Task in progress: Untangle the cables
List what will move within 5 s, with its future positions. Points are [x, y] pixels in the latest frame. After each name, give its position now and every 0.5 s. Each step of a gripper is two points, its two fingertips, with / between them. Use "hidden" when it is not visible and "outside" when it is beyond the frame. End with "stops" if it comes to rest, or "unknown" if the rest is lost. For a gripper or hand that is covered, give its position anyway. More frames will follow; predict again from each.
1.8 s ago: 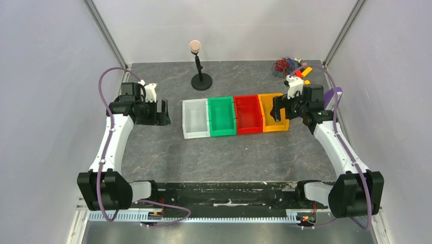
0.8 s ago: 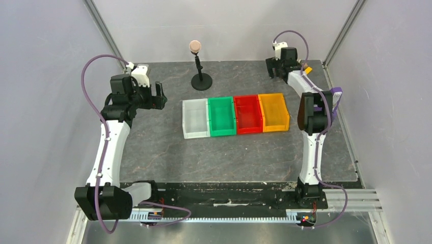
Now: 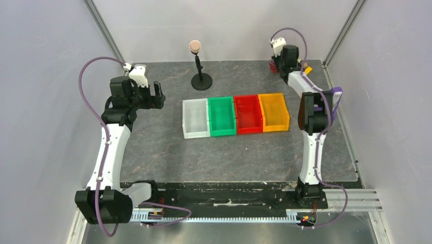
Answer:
red cable: [276, 66] [265, 48] [254, 89] [242, 131] [233, 166] [233, 166] [233, 163] [230, 147] [207, 112] [200, 105] [198, 103]
red cable: [276, 67] [265, 48] [254, 90] [243, 132] [234, 166] [234, 166] [234, 164] [236, 155] [238, 148] [240, 147] [243, 149]
blue cable: hidden [272, 46] [260, 86] [248, 127] [238, 160] [238, 160] [239, 160] [241, 158] [240, 157] [242, 156] [244, 154]
thin black cable: hidden [269, 48] [258, 88] [246, 129] [236, 163] [236, 163] [237, 162] [241, 157] [243, 153] stops
dark brown cable: hidden [273, 48] [261, 88] [249, 128] [239, 162] [239, 162] [241, 161] [246, 158] [248, 156] stops
robot's left gripper: [146, 96]/[164, 97] [164, 93]/[178, 101] [201, 142]/[206, 154] [217, 155]/[218, 160] [225, 154]/[228, 160] [224, 158]/[228, 161] [227, 161]/[227, 161] [217, 135]/[217, 135] [177, 65]/[177, 65] [169, 55]/[169, 55] [176, 67]/[176, 67]
robot's right gripper: [282, 62]/[282, 62] [277, 47]/[277, 46] [241, 152]/[241, 152] [241, 153]/[241, 153] [241, 153]/[241, 153] [241, 153]/[241, 153] [240, 153]/[241, 153] [247, 154]/[247, 154] [248, 153]/[248, 153] [250, 154]/[254, 148] [233, 129]/[241, 112]

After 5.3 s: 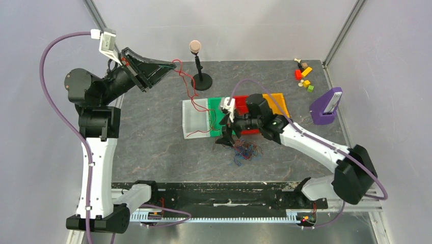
red cable: [195, 100] [175, 76] [149, 53] [175, 90] [176, 91] [198, 99] [210, 97] [198, 99] [192, 108] [194, 114] [195, 117]
red cable: [246, 150] [239, 150] [234, 152] [236, 153] stops
blue cable: [245, 154] [247, 157] [253, 160] [254, 159] stops
robot's left gripper: [174, 63]/[174, 63] [144, 27]/[144, 27] [125, 5]/[125, 5] [158, 48]/[158, 48] [170, 62]/[170, 62] [200, 70]/[200, 70] [206, 66]/[206, 66] [191, 66]/[191, 66] [185, 73]/[185, 73] [193, 108]/[193, 108] [193, 112]/[193, 112]
robot's right gripper: [215, 141]/[219, 125] [230, 156]/[231, 152] [239, 158]/[240, 156] [236, 158]/[240, 146] [237, 160]/[243, 146] [238, 139]/[246, 124] [243, 135]/[252, 121] [244, 137]/[253, 122] [244, 137]/[253, 123] [244, 139]/[253, 125] [246, 141]/[255, 128]

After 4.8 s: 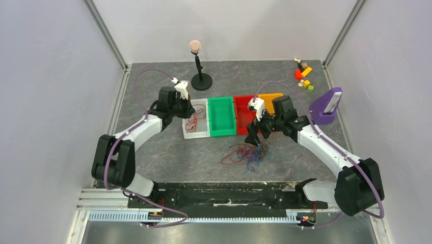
red cable: [238, 154] [238, 154] [238, 155] [240, 156] [241, 156] [229, 132] [207, 86] [204, 91] [204, 99] stops
blue cable: [254, 156] [254, 156] [254, 156] [253, 157] [252, 157] [248, 151] [248, 148] [251, 150] stops
thin black cable: [249, 150] [249, 150] [249, 151] [249, 152] [250, 153] [243, 143] [223, 120] [210, 113] [204, 111] stops
robot's left gripper: [194, 111]/[194, 111] [187, 98]/[198, 102] [216, 129]/[219, 136] [227, 160]/[226, 172] [223, 168]/[223, 168] [206, 122]/[206, 122] [176, 63]/[176, 63] [176, 54]/[176, 54] [196, 77]/[196, 77] [195, 75]/[195, 75] [190, 69]/[190, 69]
robot's right gripper: [245, 140]/[254, 127] [250, 143]/[259, 130] [253, 146]/[260, 135] [253, 152]/[261, 142] [256, 152]/[263, 143] [261, 148]/[265, 143] [263, 146]/[263, 145] [264, 151]/[266, 147] [242, 129]/[250, 111] [239, 130]/[245, 111] [220, 128]/[225, 111]

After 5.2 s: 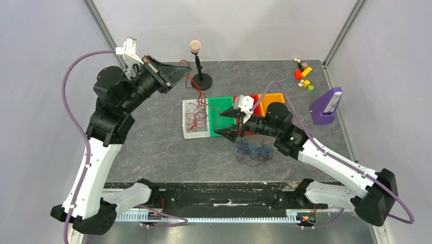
red cable: [200, 97] [200, 93] [198, 89] [197, 86] [195, 86] [183, 83] [151, 83] [140, 98] [141, 103] [142, 102] [147, 102]
thin black cable: [204, 110] [204, 109] [203, 107] [203, 106] [205, 107] [215, 113] [220, 118] [257, 109] [269, 106] [269, 111] [269, 113]
robot's left gripper: [190, 67]/[190, 67] [190, 61]/[190, 61] [189, 57]/[189, 57] [189, 55]/[189, 55] [188, 58]/[188, 58] [153, 40]/[153, 40] [134, 41]/[134, 41] [115, 60]/[115, 60] [118, 70]/[118, 70] [135, 71]/[135, 71] [142, 71]/[142, 71]
robot's right gripper: [214, 130]/[219, 114] [211, 125]/[216, 114] [207, 122]/[211, 112] [203, 116]/[208, 106] [201, 109]/[202, 108] [229, 126]/[229, 125] [251, 129]/[251, 129] [268, 106]/[268, 106] [276, 105]/[277, 105] [273, 110]/[273, 110] [277, 114]/[277, 114]

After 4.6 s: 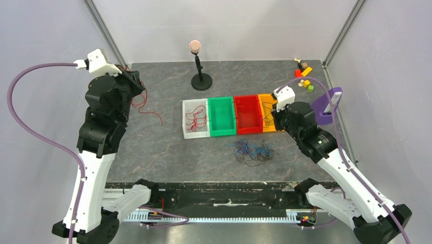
red cable: [142, 102] [148, 102] [157, 104] [195, 115] [194, 115] [194, 102] [196, 108] [197, 114] [197, 118] stops
robot's left gripper: [137, 71]/[137, 71] [143, 72]/[143, 72] [150, 76]/[150, 76] [186, 91]/[186, 91] [193, 89]/[193, 89] [193, 71]/[193, 71] [195, 86]/[195, 86] [198, 108]/[198, 108] [199, 110]/[199, 110] [199, 116]/[199, 116] [193, 113]/[201, 114]
robot's right gripper: [273, 112]/[273, 112] [278, 112]/[278, 111] [271, 104]/[271, 104] [266, 112]/[282, 101] [256, 110]/[270, 97] [248, 114]/[260, 103] [246, 115]/[256, 104] [238, 115]/[247, 105] [239, 118]/[248, 108] [241, 120]/[250, 110] [246, 126]/[256, 115]

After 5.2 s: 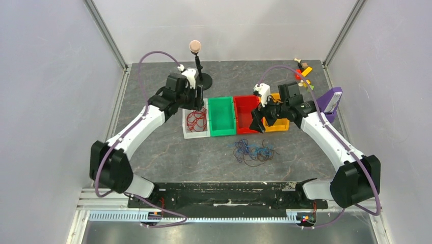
blue cable: [252, 151] [252, 151] [252, 151] [252, 151] [252, 151] [252, 151] [252, 151] [254, 152] [256, 153] [259, 155] [261, 157]
robot's left gripper: [191, 101]/[203, 104] [202, 109]/[206, 111] [208, 118]/[212, 119] [205, 116]/[205, 116] [201, 116]/[201, 116] [193, 101]/[205, 103] [227, 132]/[233, 142] [236, 150]/[237, 152] [239, 148]/[239, 148] [225, 111]/[225, 111] [221, 129]/[224, 146]
robot's right gripper: [250, 127]/[259, 115] [255, 134]/[262, 122] [254, 134]/[262, 123] [255, 135]/[262, 124] [255, 137]/[263, 125] [256, 138]/[263, 127] [260, 145]/[268, 134] [260, 152]/[268, 143] [239, 152]/[246, 142] [245, 154]/[250, 148] [249, 155]/[253, 148]

